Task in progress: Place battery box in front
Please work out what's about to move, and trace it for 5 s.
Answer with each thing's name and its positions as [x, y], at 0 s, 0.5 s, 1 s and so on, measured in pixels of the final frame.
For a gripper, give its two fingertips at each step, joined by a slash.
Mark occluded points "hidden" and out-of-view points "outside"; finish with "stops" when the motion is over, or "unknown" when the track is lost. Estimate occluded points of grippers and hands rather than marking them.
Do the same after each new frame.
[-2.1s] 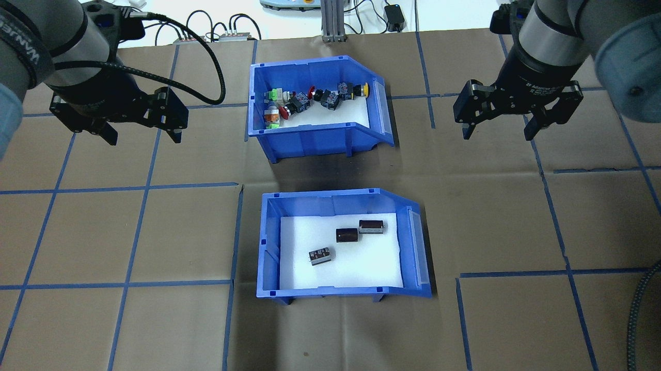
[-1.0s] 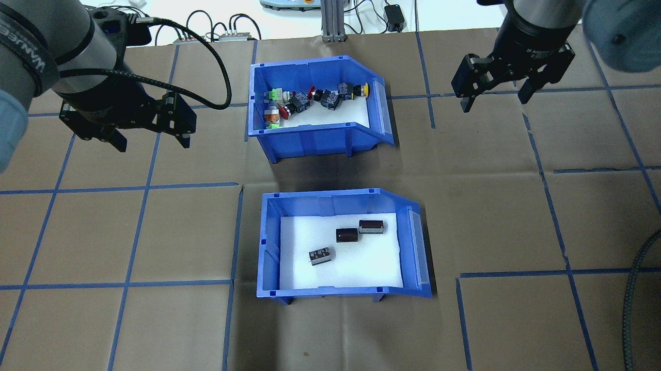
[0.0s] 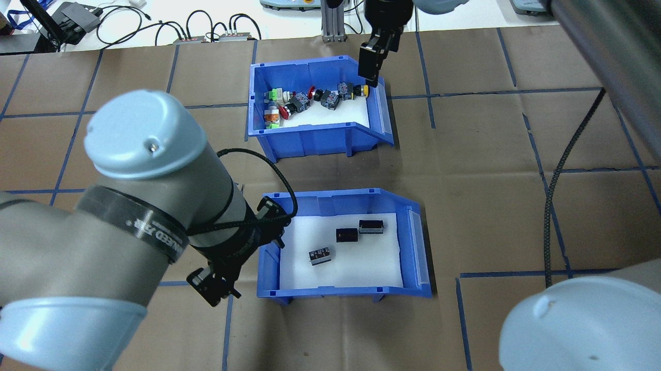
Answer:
blue bin with black batteries: [343, 244] [343, 244] [343, 244] [343, 244] [343, 244] [343, 243] [344, 241] [336, 227] [293, 195] [292, 145] [312, 115]
blue bin with colored push buttons: [319, 108] [319, 108] [319, 108] [319, 108] [320, 109] [323, 108] [330, 96] [354, 64] [414, 39] [481, 32] [525, 50]
robot's left gripper: [237, 291]/[278, 246] [293, 359]/[312, 304] [306, 347]/[313, 293] [304, 322]/[309, 271] [316, 318]/[318, 273] [327, 309]/[327, 286] [336, 288]/[336, 288] [332, 274]/[332, 274] [285, 240]/[285, 240] [280, 176]/[280, 176] [314, 144]/[314, 144]
robot's right gripper: [371, 83]/[391, 51] [325, 99]/[332, 63] [300, 125]/[299, 91] [298, 144]/[298, 113] [298, 155]/[298, 136] [301, 146]/[301, 145] [308, 124]/[308, 124] [335, 81]/[335, 80] [397, 51]/[397, 51] [468, 38]/[468, 38] [521, 56]/[521, 56]

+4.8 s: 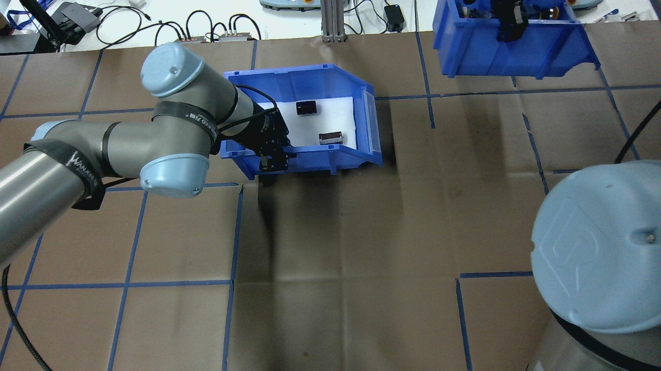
blue bin with black batteries: [299, 121] [325, 109] [341, 103] stops
blue bin with colored push buttons: [512, 31] [539, 69] [554, 105] [550, 123] [545, 132] [502, 168] [460, 203] [406, 214] [383, 216] [374, 217] [374, 217]
robot's left gripper: [294, 156]/[294, 156] [330, 135]/[330, 135] [330, 146]/[333, 112] [321, 138]/[323, 102] [278, 132]/[295, 91] [204, 142]/[252, 113] [159, 137]/[217, 137] [143, 139]/[198, 147] [142, 142]/[196, 151] stops
robot's right gripper: [501, 40]/[501, 40] [538, 78]/[538, 78] [557, 138]/[557, 138] [556, 155]/[556, 155] [553, 161]/[553, 161] [501, 203]/[501, 203] [444, 244]/[444, 244] [388, 261]/[388, 261] [354, 262]/[353, 259] [352, 282]/[346, 237] [358, 267]/[354, 220]

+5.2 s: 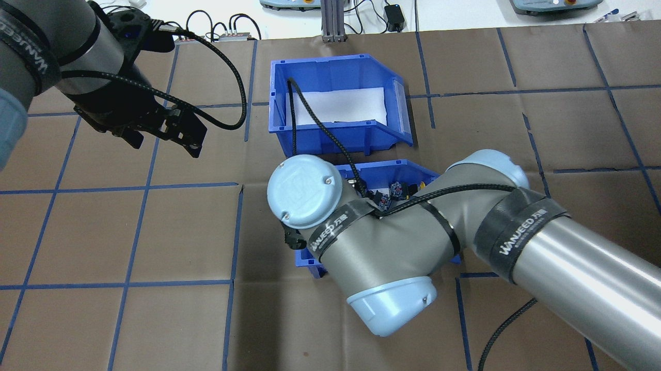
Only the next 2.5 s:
robot's left gripper: [142, 144]/[196, 152] [140, 148]/[197, 149] [138, 150]/[195, 150] [139, 158]/[196, 157] [132, 166]/[190, 166] [128, 166]/[186, 166]
robot's right gripper: [367, 254]/[365, 207] [419, 200]/[433, 154] [440, 146]/[481, 118] [442, 117]/[496, 110] [462, 104]/[518, 107] [464, 103]/[521, 107]

